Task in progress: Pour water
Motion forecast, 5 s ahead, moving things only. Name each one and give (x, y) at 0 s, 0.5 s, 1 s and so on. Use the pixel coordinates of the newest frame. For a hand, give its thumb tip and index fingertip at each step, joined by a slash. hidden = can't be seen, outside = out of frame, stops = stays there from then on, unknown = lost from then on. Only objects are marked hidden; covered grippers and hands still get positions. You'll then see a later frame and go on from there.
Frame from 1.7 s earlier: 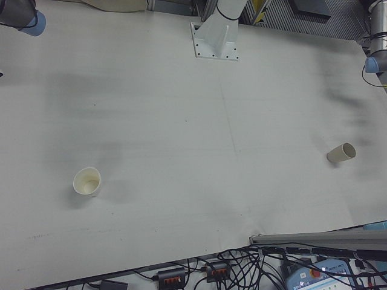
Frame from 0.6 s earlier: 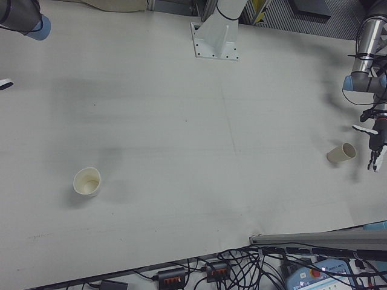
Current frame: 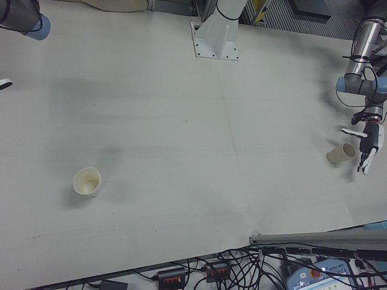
left robot hand: outside outside outside outside outside outside outside outside (63, 148)/(38, 211) (87, 151)/(70, 206) (93, 155)/(80, 206)
right robot hand: (342, 129)/(365, 174) (336, 132)/(355, 173) (330, 135)/(345, 173) (328, 136)/(341, 168) (326, 138)/(337, 164) (324, 140)/(333, 159) (326, 141)/(333, 157) (328, 142)/(334, 156) stops

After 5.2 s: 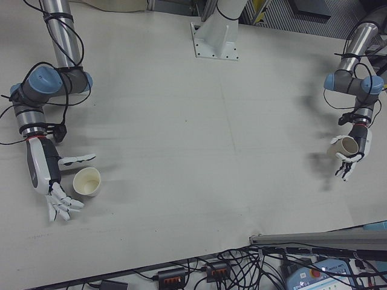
white stacked paper cups: (87, 182) (88, 182) (91, 179) (98, 171) (118, 157) (142, 141) (159, 127) (176, 114) (186, 107) (190, 104) (168, 99)
beige paper cup: (343, 147) (344, 147) (346, 146) (346, 145) (323, 141) (291, 136) (260, 127) (229, 118) (214, 115) (210, 114) (222, 119)
left robot hand: (96, 156)/(83, 205) (101, 166)/(93, 201) (103, 168)/(99, 195) (101, 159)/(101, 186) (116, 144)/(120, 173) (137, 128)/(144, 158) (154, 116)/(164, 145) (170, 106)/(183, 132) (182, 101)/(195, 124) (190, 99)/(201, 121) (170, 91)/(181, 119)
right robot hand: (331, 143)/(337, 154) (333, 142)/(339, 154) (334, 142)/(340, 153) (334, 140)/(340, 152) (310, 135)/(315, 147) (279, 129)/(281, 140) (254, 120)/(248, 132) (231, 110)/(217, 123) (218, 106)/(202, 121) (213, 105)/(199, 123) (222, 111)/(211, 128)

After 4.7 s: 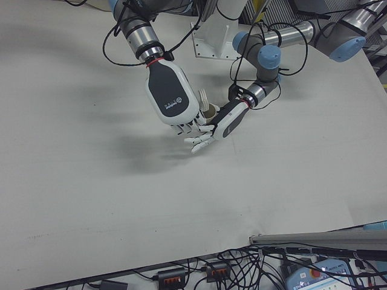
white stacked paper cups: (192, 103) (146, 96) (100, 89) (75, 86) hidden hidden hidden (11, 192) stops
beige paper cup: (207, 114) (235, 123) (263, 133) (289, 140) (310, 144) (331, 149) (346, 148) (360, 146) (364, 146) (362, 146) (360, 147)
left robot hand: (193, 98)/(204, 120) (148, 85)/(159, 118) (102, 71)/(115, 116) (77, 64)/(90, 115) outside outside outside outside outside outside outside
right robot hand: (211, 105)/(197, 124) (233, 116)/(224, 131) (255, 126)/(252, 139) (277, 134)/(277, 145) (298, 138)/(300, 149) (319, 143)/(322, 154) (334, 143)/(338, 153) (348, 142)/(353, 152) (355, 138)/(362, 156) (356, 132)/(367, 164) (357, 126)/(372, 171)

